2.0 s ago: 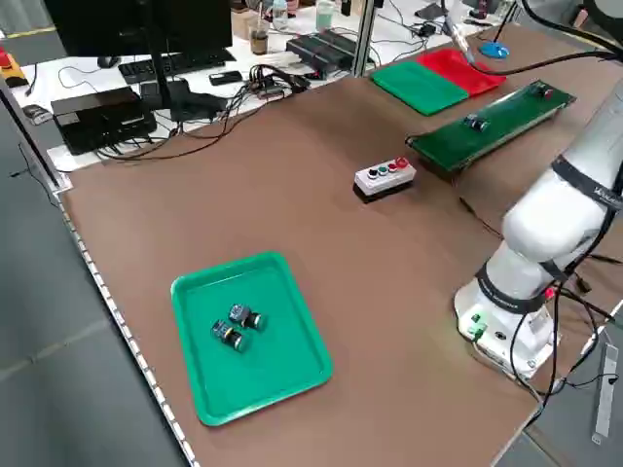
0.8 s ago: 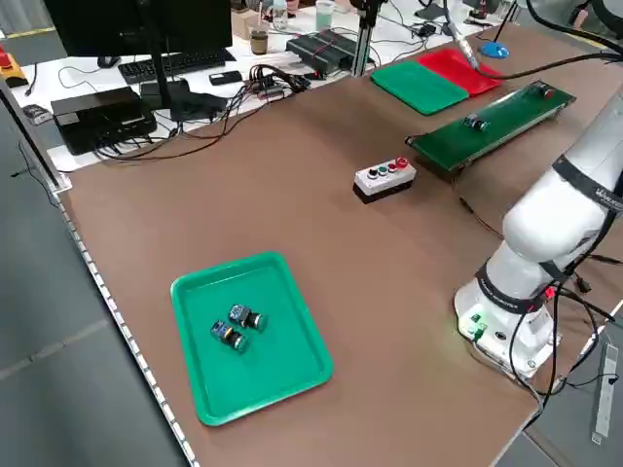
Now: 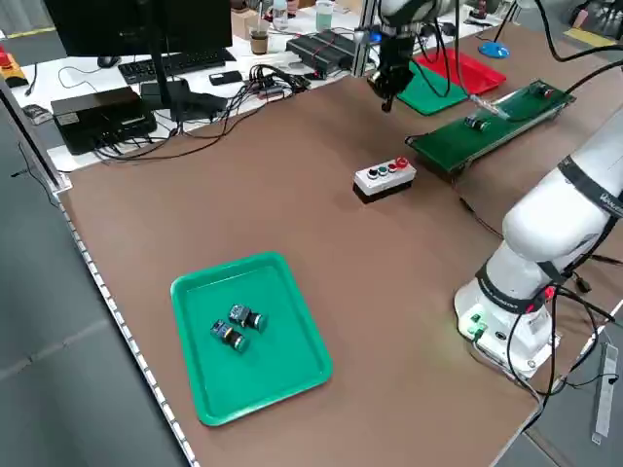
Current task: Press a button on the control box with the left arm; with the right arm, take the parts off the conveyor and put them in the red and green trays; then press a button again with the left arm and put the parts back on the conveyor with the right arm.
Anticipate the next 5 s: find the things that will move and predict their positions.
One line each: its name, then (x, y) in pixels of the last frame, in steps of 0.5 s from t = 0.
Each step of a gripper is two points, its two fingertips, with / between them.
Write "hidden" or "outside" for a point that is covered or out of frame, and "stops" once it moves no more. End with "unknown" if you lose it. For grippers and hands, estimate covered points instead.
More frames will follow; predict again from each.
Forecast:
left gripper: (385, 111)/(388, 111) (389, 135)/(393, 135) (393, 156)/(397, 156) (393, 163)/(397, 163) (392, 166)/(395, 166) (388, 153)/(392, 153) (378, 89)/(382, 89) outside outside outside outside

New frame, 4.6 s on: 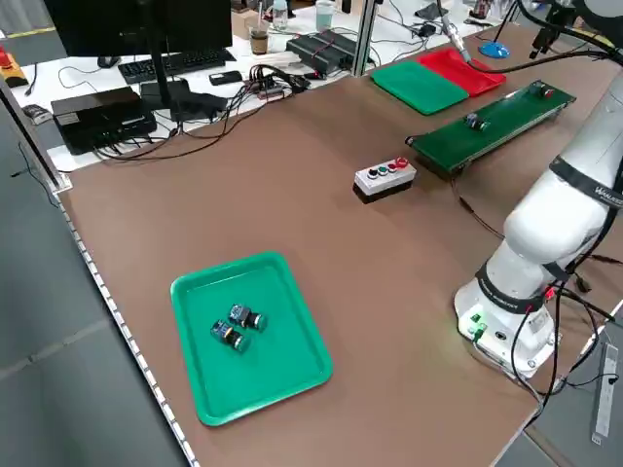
red-capped push-button part: (541, 90) (541, 90) (541, 90) (541, 90) (530, 77) (518, 64) (506, 58) (495, 62) (483, 65) (478, 70) (476, 72)
right gripper: (531, 57)/(543, 52) (532, 69)/(544, 64) (533, 81)/(544, 76) (534, 93)/(544, 88) (524, 80)/(532, 75) (513, 67)/(520, 62) (502, 61)/(508, 56) (490, 64)/(497, 60) (479, 67)/(486, 63) (474, 71)/(481, 68) (476, 62)/(485, 59)

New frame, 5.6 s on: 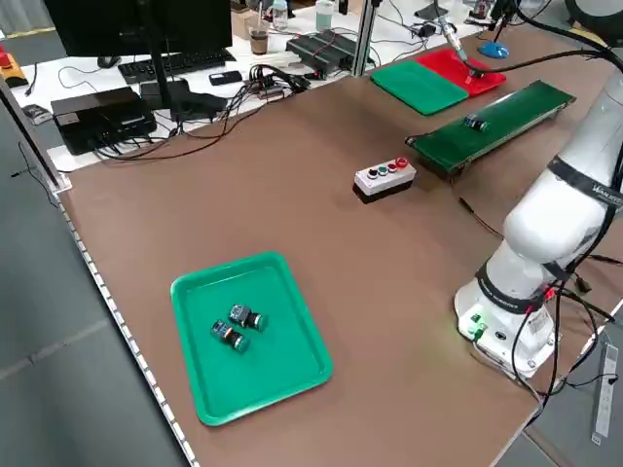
green-capped push-button part: (476, 123) (476, 123) (476, 123) (476, 123) (476, 123) (476, 122) (476, 122) (476, 122) (468, 111) (455, 94) (443, 77)
right gripper: (491, 28)/(502, 24) (487, 48)/(501, 45) (483, 68)/(499, 66) (477, 91)/(492, 87) (472, 113)/(485, 108) (469, 126)/(481, 120) (470, 126)/(480, 120) (471, 126)/(479, 120) (463, 115)/(471, 109) (451, 97)/(458, 92) (438, 79)/(445, 75)

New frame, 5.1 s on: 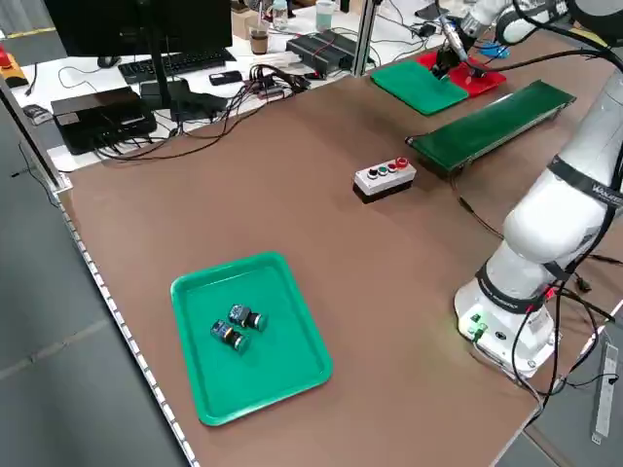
green-capped push-button part: (440, 74) (438, 80) (436, 85) stops
right gripper: (435, 76)/(442, 71) (433, 82)/(441, 77) (432, 87)/(439, 83) (438, 75)/(448, 71) (447, 59)/(459, 55) (455, 46)/(467, 42) outside outside outside outside outside

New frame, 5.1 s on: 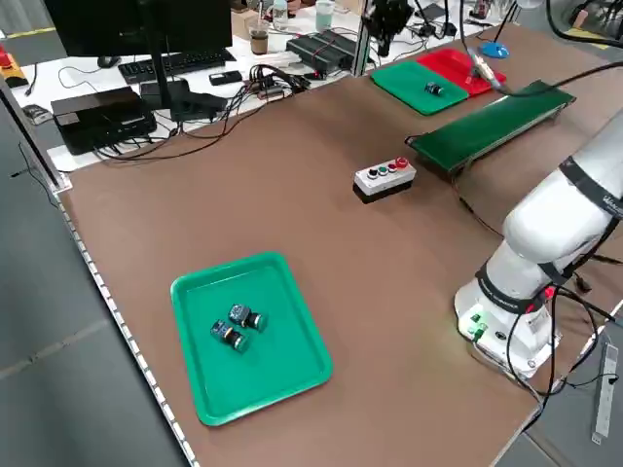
left gripper: (381, 55)/(385, 55) (381, 92)/(385, 92) (381, 128)/(385, 128) (382, 151)/(386, 151) (384, 166)/(387, 166) (382, 170)/(386, 170) (377, 144)/(381, 144) (371, 110)/(375, 110) (367, 91)/(371, 91) outside outside

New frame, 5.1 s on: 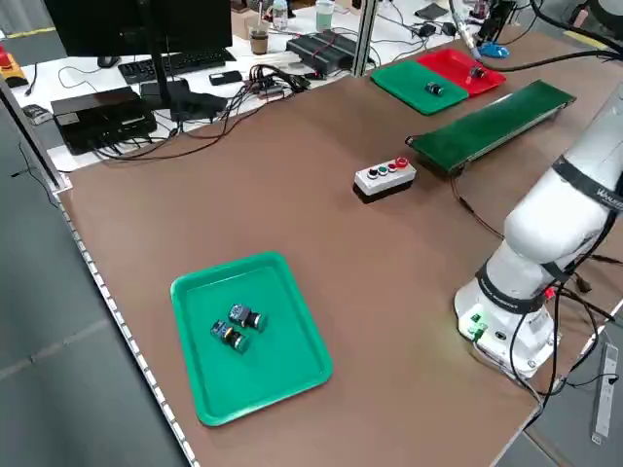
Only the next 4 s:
red-capped push-button part: (476, 72) (476, 72) (476, 72) (476, 72) (476, 72) (476, 72) (483, 66) (499, 50) (509, 40)
right gripper: (478, 44)/(490, 40) (474, 57)/(485, 52) (471, 68)/(482, 64) (470, 75)/(481, 70) (471, 74)/(480, 70) (472, 74)/(479, 70) (478, 68)/(485, 64) (494, 51)/(501, 48) (503, 42)/(510, 38)

